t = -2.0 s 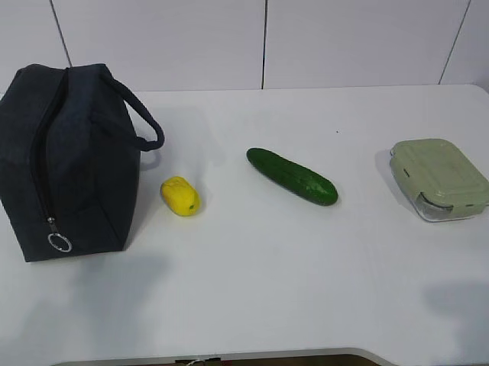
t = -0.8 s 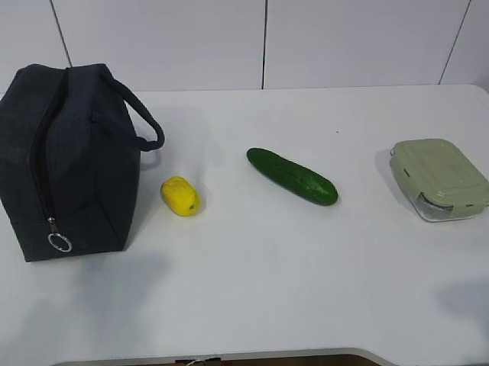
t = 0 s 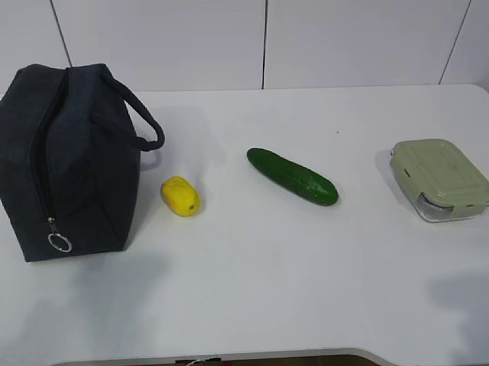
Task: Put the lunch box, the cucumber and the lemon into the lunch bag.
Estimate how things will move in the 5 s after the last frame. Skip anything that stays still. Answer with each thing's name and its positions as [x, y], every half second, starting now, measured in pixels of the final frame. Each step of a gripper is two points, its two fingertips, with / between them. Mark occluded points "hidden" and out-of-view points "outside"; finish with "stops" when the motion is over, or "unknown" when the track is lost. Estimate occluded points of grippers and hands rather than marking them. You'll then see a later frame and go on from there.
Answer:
robot's right gripper: outside outside outside outside outside outside [475, 119]/outside [484, 111]/outside [465, 146]/[485, 154] [468, 154]/[485, 163] [471, 152]/[485, 164]

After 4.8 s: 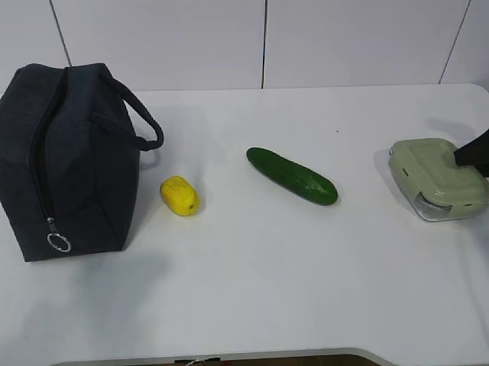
green-lidded lunch box: [439, 179] [439, 179] [439, 179] [439, 179] [439, 179] [439, 179] [439, 179] [438, 179] [437, 179] [431, 180] [428, 179]
robot's right gripper: [458, 160]/[474, 170] [475, 149]/outside [471, 149]/[485, 165] [467, 155]/[480, 173] [463, 152]/[475, 170] [453, 151]/[465, 169] [452, 151]/[465, 169] [451, 153]/[464, 171] [450, 155]/[463, 173] [438, 160]/[449, 175] [438, 160]/[448, 175]

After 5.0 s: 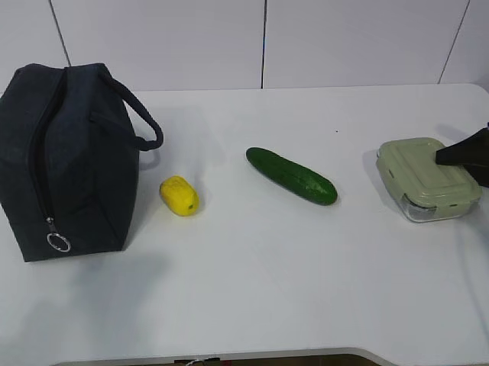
green-lidded lunch box: [428, 179] [427, 179] [426, 179] [427, 178] [428, 173] [411, 156] [372, 129] [329, 116] [300, 93] [291, 81] [276, 79]
robot's left gripper: outside outside outside outside outside outside outside outside outside outside [6, 91]/[27, 79]
robot's right gripper: [438, 161]/[448, 174] [438, 161]/[447, 174] [439, 162]/[447, 174] [439, 161]/[447, 175] [443, 154]/[452, 168] [424, 141]/[433, 154] [384, 107]/[392, 122] [340, 95]/[347, 111] [310, 72]/[317, 90] [304, 53]/[311, 72] [286, 57]/[294, 75]

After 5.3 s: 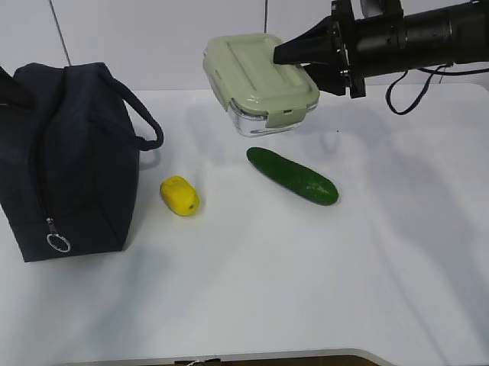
dark blue lunch bag: [70, 162] [77, 160] [89, 154] [93, 152] [94, 155] [96, 160] [93, 168] [89, 167] [86, 165] [88, 164] [98, 166]
green-lidded lunch box: [261, 84] [252, 75] [232, 59] [183, 74] [141, 85] [142, 74] [143, 116] [122, 148] [111, 156] [109, 160] [116, 166]
yellow lemon: [180, 196] [180, 196] [180, 196] [180, 196] [180, 196] [183, 196] [190, 197] [182, 198] [181, 197] [184, 196] [193, 195]
robot's left gripper: [28, 115]/[47, 103] [40, 115]/[52, 107] [65, 98]/[65, 98] [69, 93]/[69, 93] [71, 93]/[71, 93] [90, 94]/[90, 94] stops
robot's right gripper: [272, 60]/[281, 79] [262, 60]/[271, 79] [255, 19]/[264, 40] [190, 50]/[204, 69] [157, 50]/[176, 68] [152, 39]/[174, 56] [157, 87]/[179, 97] [112, 116]/[137, 120] [92, 125]/[117, 120] [89, 125]/[117, 119] [85, 125]/[117, 119]

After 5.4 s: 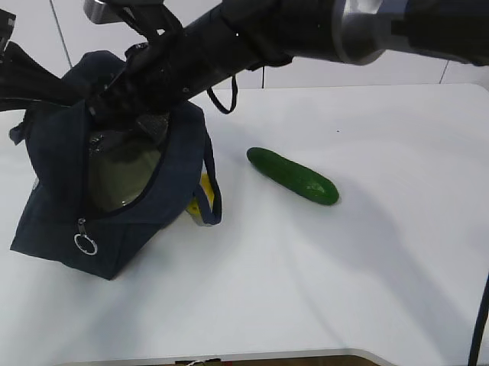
dark blue lunch bag: [105, 167] [89, 172] [77, 175] [75, 175] [75, 175] [75, 175] [75, 175] [75, 174] [77, 172] [78, 170] [80, 167]
green cucumber: [293, 176] [293, 176] [293, 176] [293, 176] [293, 176] [293, 176] [293, 176] [274, 164] [233, 137] [191, 111] [129, 69]
robot's left gripper: [88, 104]/[88, 104] [50, 113]/[50, 113] [29, 134]/[29, 134] [23, 136]/[23, 136] [23, 136]/[23, 136] [23, 136]/[23, 136] [24, 135]/[24, 135] [25, 135]/[25, 135] [25, 135]/[25, 135] [34, 122]/[34, 122] [43, 107]/[43, 107]
robot's right gripper: [85, 122]/[114, 109] [152, 104]/[177, 84] [240, 99]/[260, 75] [271, 116]/[290, 96] [269, 165]/[285, 146] [266, 178]/[286, 155] [268, 187]/[287, 164] [272, 185]/[285, 170] [260, 150]/[276, 140] [176, 100]/[198, 105] [99, 36]/[122, 56]

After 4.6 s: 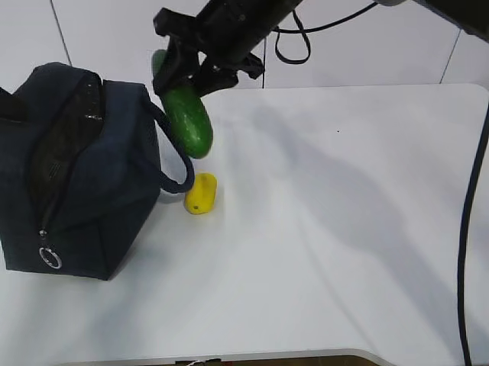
dark blue lunch bag: [78, 169] [81, 166] [83, 165] [83, 165] [82, 166] [76, 172] [70, 176] [66, 177] stops
green cucumber: [183, 105] [115, 60] [92, 114] [90, 137] hidden hidden [32, 200] hidden hidden hidden hidden
robot's left gripper: [37, 116]/[37, 116] [43, 107]/[43, 107] [46, 102]/[46, 102] [47, 101]/[47, 101] [46, 102]/[46, 102] [31, 122]/[31, 122] outside outside outside stops
robot's right gripper: [159, 90]/[182, 97] [91, 30]/[115, 52] [78, 91]/[101, 108] [77, 107]/[103, 122] [70, 110]/[102, 126] [99, 80]/[132, 86] [148, 75]/[180, 75] [194, 142]/[226, 139] [188, 148]/[223, 151] [189, 179]/[226, 183] [182, 182]/[218, 187]

